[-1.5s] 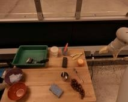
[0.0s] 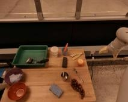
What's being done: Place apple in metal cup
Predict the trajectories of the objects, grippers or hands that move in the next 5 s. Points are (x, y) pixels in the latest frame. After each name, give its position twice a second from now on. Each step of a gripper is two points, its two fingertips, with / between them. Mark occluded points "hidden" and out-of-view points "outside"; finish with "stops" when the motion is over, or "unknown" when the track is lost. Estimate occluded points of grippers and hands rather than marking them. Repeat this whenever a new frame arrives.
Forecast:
robot's right gripper: (99, 54)/(112, 59) (99, 54)/(112, 59) (97, 50)/(109, 56) (89, 53)/(101, 57) (88, 54)/(100, 57) (78, 58)/(90, 60) (75, 60)/(87, 61) (76, 60)/(87, 61) (75, 62)/(86, 63) (74, 62)/(85, 64) (75, 63)/(83, 64)

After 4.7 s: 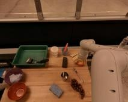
red-yellow apple: (81, 62) (81, 62) (81, 61) (82, 56) (80, 59) (79, 60) (74, 65) (66, 72) (64, 74) (65, 74) (65, 75)
robot's right gripper: (74, 62)/(84, 63) (77, 63)/(82, 64) (80, 62)/(81, 62) (81, 58)/(82, 58) (80, 61)/(81, 61) (80, 61)/(81, 61) (74, 65)/(75, 65) (66, 73)/(67, 72) (63, 75)/(64, 74) (65, 75)/(66, 74) (63, 77)/(68, 74)

